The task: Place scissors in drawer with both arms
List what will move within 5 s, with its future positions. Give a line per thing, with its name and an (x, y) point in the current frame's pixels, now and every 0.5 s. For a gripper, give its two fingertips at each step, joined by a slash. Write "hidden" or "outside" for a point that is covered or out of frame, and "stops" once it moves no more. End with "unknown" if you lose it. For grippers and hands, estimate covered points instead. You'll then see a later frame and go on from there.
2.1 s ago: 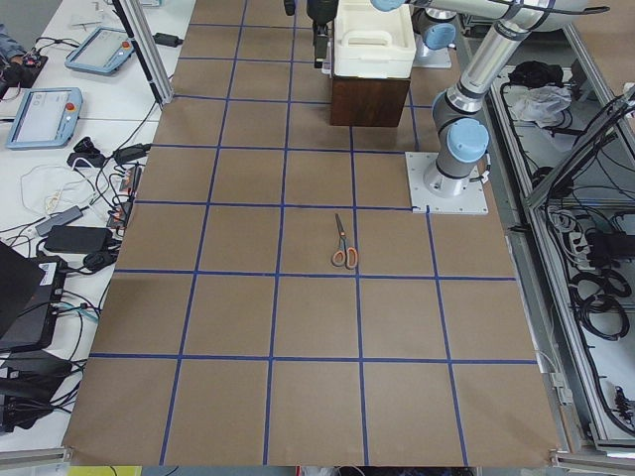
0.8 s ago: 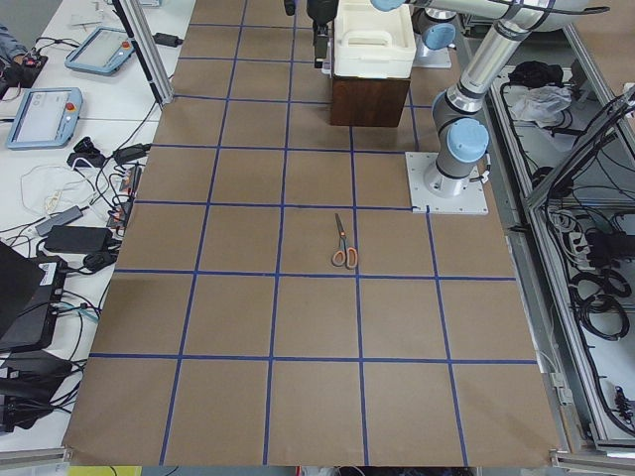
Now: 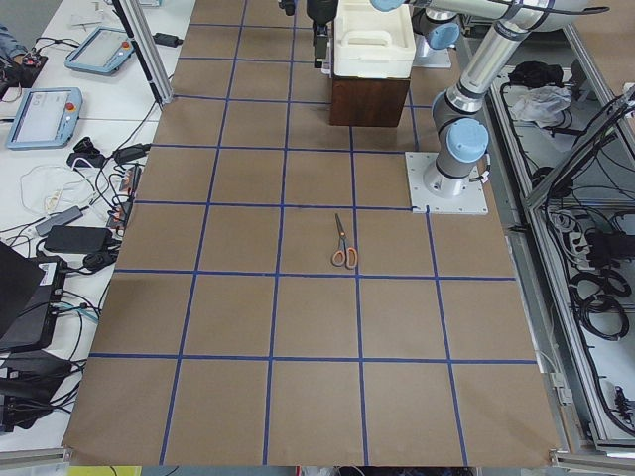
robot's left gripper: (318, 69)/(316, 48) (318, 68)/(316, 48) (318, 68)/(316, 48) (318, 69)/(317, 49) (319, 71)/(318, 50) (320, 98)/(327, 78) (330, 156)/(345, 136) (336, 206)/(357, 187) (328, 227)/(354, 216) (336, 241)/(362, 233) (334, 247)/(360, 241)
robot's right gripper: (282, 11)/(301, 1) (285, 34)/(306, 24) (288, 50)/(309, 41) (290, 60)/(311, 51) (295, 63)/(317, 53) (300, 65)/(321, 55) (303, 67)/(324, 56) (305, 68)/(325, 57) (306, 70)/(326, 59) stops

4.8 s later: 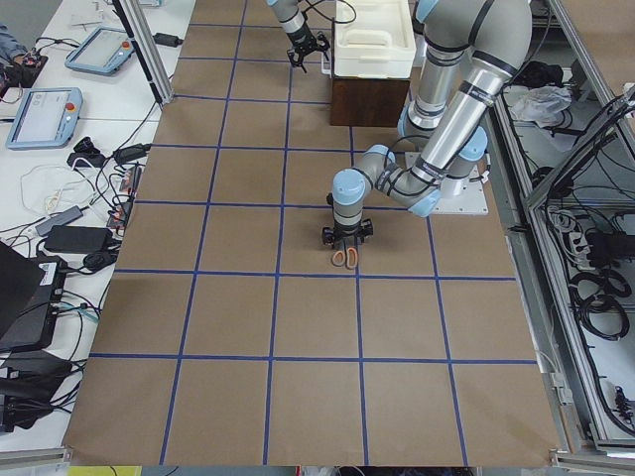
orange-handled scissors: (343, 247) (343, 247) (343, 247) (341, 248) (339, 249) (330, 246) (300, 211) (283, 168) (278, 131) (274, 102) (275, 101)
wooden drawer with white handle: (355, 67) (354, 67) (353, 67) (348, 67) (343, 67) (338, 67) (333, 67) (328, 67) (323, 67) (317, 67) (313, 67)
robot's left gripper: (335, 245)/(361, 240) (333, 247)/(359, 242) (336, 246)/(355, 243) (335, 246)/(354, 243) (336, 246)/(348, 245) (326, 247)/(338, 245) (295, 212)/(307, 211) (271, 151)/(283, 149) (269, 115)/(281, 114) (270, 104)/(282, 103) (273, 102)/(285, 102)
robot's right gripper: (308, 74)/(328, 62) (309, 75)/(329, 63) (302, 76)/(323, 66) (297, 75)/(318, 65) (292, 74)/(312, 64) (287, 74)/(307, 64) (281, 75)/(302, 65) (278, 75)/(299, 65) (275, 76)/(296, 66) (270, 76)/(291, 68) (267, 76)/(287, 68)

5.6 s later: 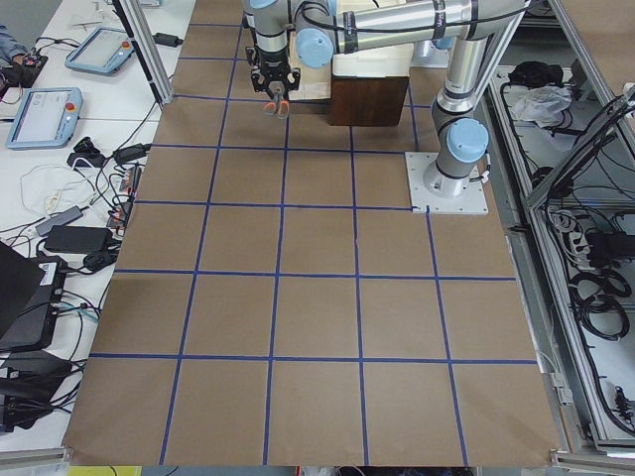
orange-handled scissors: (277, 99) (277, 99) (277, 99) (277, 98) (281, 87) (288, 72) (294, 60) (302, 60) (309, 60) (315, 62) (317, 67)
robot's left gripper: (273, 101)/(285, 101) (274, 101)/(285, 100) (274, 101)/(285, 100) (274, 101)/(286, 100) (275, 95)/(287, 95) (286, 74)/(297, 73) (292, 60)/(303, 59) (299, 61)/(308, 59) (309, 61)/(318, 59) (314, 62)/(323, 59) (310, 59)/(328, 52)
robot's right gripper: (262, 75)/(283, 67) (258, 75)/(279, 67) (255, 76)/(276, 68) (255, 67)/(276, 59) (261, 37)/(281, 28) (272, 2)/outside outside outside stops

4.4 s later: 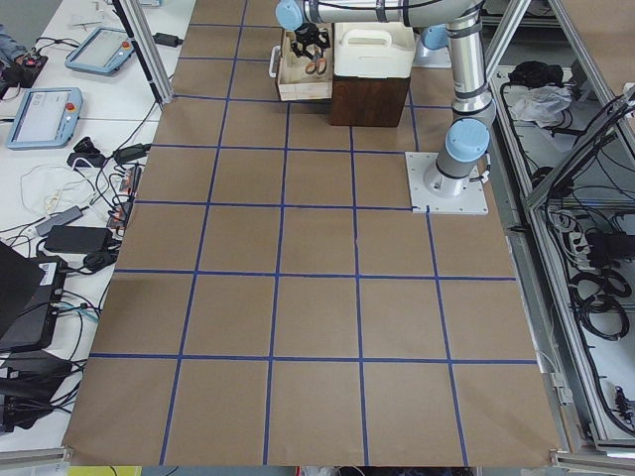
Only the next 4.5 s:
robot's left gripper: (314, 62)/(323, 59) (311, 59)/(327, 53) (305, 53)/(328, 45) (288, 49)/(312, 39) (273, 62)/(294, 47) (283, 67)/(290, 48) (298, 71)/(297, 51) stops

